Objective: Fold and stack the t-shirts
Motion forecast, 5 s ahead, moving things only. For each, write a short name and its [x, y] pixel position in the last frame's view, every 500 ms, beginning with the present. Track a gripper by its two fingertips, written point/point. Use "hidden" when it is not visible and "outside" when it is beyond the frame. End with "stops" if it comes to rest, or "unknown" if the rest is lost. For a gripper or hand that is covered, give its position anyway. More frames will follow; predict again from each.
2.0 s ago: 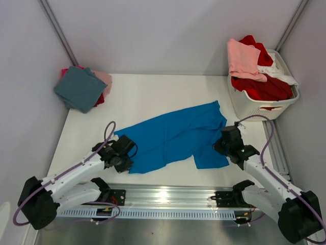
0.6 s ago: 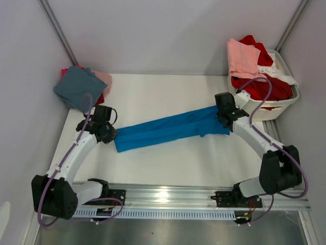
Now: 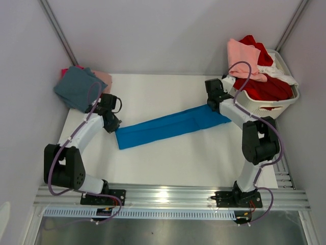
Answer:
blue t-shirt: [174, 126] [174, 126] [174, 126] [174, 126] [174, 126] [174, 126] [178, 131] [187, 142] stops
robot's left gripper: [115, 129]/[115, 129] [112, 130]/[119, 125] [126, 127]/[134, 123] [126, 118]/[137, 117] [119, 118]/[130, 117] [118, 118]/[129, 117] [118, 118]/[129, 118] [120, 119]/[131, 119] [150, 140]/[159, 142] [159, 155]/[167, 160] [162, 167]/[168, 172]
robot's right gripper: [218, 101]/[218, 101] [211, 94]/[222, 99] [189, 97]/[201, 99] [161, 114]/[170, 114] [139, 123]/[147, 124] [131, 131]/[138, 132] [136, 146]/[144, 146] [160, 169]/[169, 166] [185, 107]/[198, 108] [206, 109]/[217, 110] [212, 112]/[223, 114]

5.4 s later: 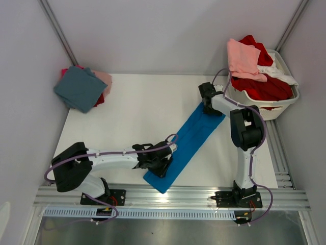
blue t-shirt: [187, 142] [180, 137] [172, 135] [170, 138] stops
robot's left gripper: [160, 172]/[165, 175] [161, 173]/[165, 176] [166, 186]/[170, 190] [169, 182]/[175, 188] [146, 153]/[163, 161] [143, 170]/[156, 176] [152, 182]/[161, 189] [152, 185]/[161, 190] [153, 186]/[162, 191] [158, 187]/[164, 190] [160, 188]/[163, 189]
robot's right gripper: [210, 114]/[219, 115] [195, 104]/[202, 105] [173, 96]/[180, 98] [169, 100]/[177, 100] [178, 99]/[192, 98] [183, 147]/[197, 145] [186, 167]/[197, 167] [185, 175]/[195, 177] [183, 181]/[191, 184] [176, 186]/[183, 187] [176, 187]/[176, 187]

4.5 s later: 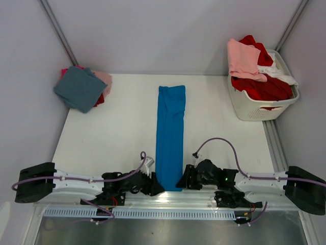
blue t-shirt: [170, 138] [170, 138] [170, 138] [170, 138] [170, 138] [170, 138] [170, 134] [169, 125] [169, 119] stops
robot's left gripper: [158, 187]/[164, 190] [160, 189]/[162, 190] [156, 190]/[156, 191] [153, 185]/[161, 189] [155, 186]/[164, 188] [167, 186]/[167, 186] [161, 182]/[161, 182] [157, 159]/[157, 159] [157, 137]/[157, 137] [165, 127]/[165, 127] [165, 126]/[165, 126]
robot's right gripper: [176, 186]/[182, 187] [175, 187]/[176, 187] [175, 184]/[175, 184] [174, 186]/[174, 186] [174, 187]/[175, 187] [176, 187]/[176, 187] [175, 179]/[176, 179] [173, 156]/[173, 156] [172, 133]/[172, 133] [179, 124]/[179, 124] [178, 125]/[178, 125]

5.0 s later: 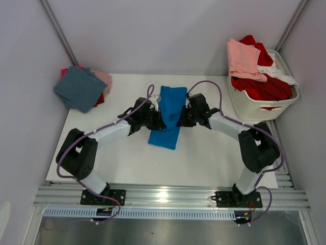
robot's left gripper: [165, 127]/[165, 127] [165, 127]/[166, 127] [163, 123]/[165, 122] [162, 116]/[165, 116] [161, 110]/[164, 109] [149, 112]/[155, 111] [153, 113]/[158, 112] [164, 115]/[168, 114] [165, 116]/[169, 115] [162, 108]/[166, 107] [157, 115]/[161, 115]
robot's right gripper: [178, 125]/[179, 125] [177, 125]/[178, 125] [177, 119]/[179, 119] [177, 112]/[182, 112] [179, 115]/[184, 115] [175, 112]/[178, 112] [169, 112]/[170, 113] [174, 109]/[175, 109] [176, 107]/[178, 107] [170, 119]/[172, 118] [177, 122]/[180, 122]

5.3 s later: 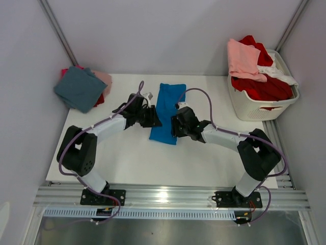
blue t-shirt: [169, 114] [169, 114] [169, 114] [169, 114] [168, 119] [168, 136] [170, 141] [168, 133] [168, 128] [167, 119] [161, 109]
robot's left gripper: [157, 125]/[162, 125] [152, 140]/[158, 140] [146, 137]/[153, 135] [149, 139]/[155, 138] [156, 143]/[156, 143] [159, 171]/[159, 171] [159, 166]/[159, 166] [152, 142]/[152, 142] [155, 130]/[155, 130] [153, 117]/[153, 117] [150, 104]/[152, 103]
robot's right gripper: [172, 132]/[178, 131] [175, 146]/[184, 145] [173, 142]/[182, 143] [171, 141]/[175, 142] [175, 145]/[175, 145] [186, 169]/[186, 169] [187, 163]/[187, 163] [182, 139]/[182, 139] [181, 126]/[181, 126] [176, 109]/[176, 109] [161, 92]/[173, 94]

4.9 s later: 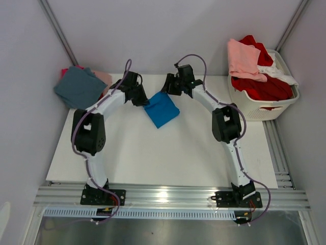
blue t-shirt: [161, 109] [161, 108] [161, 108] [160, 107] [157, 107] [160, 115] [172, 133] [177, 137] [181, 137] [183, 138] [183, 138]
robot's left gripper: [148, 105]/[150, 104] [139, 113]/[147, 109] [139, 112]/[147, 108] [141, 113]/[150, 110] [142, 111]/[150, 109] [144, 113]/[153, 112] [164, 130]/[172, 132] [173, 151]/[179, 152] [171, 139]/[177, 138] [172, 137]/[176, 135] [171, 122]/[175, 123]
robot's right gripper: [162, 92]/[169, 93] [164, 99]/[178, 99] [168, 111]/[182, 111] [162, 118]/[174, 122] [159, 121]/[159, 121] [161, 139]/[161, 139] [190, 150]/[190, 150] [191, 146]/[191, 146] [194, 149]/[194, 149] [195, 150]/[195, 150] [192, 135]/[202, 134]

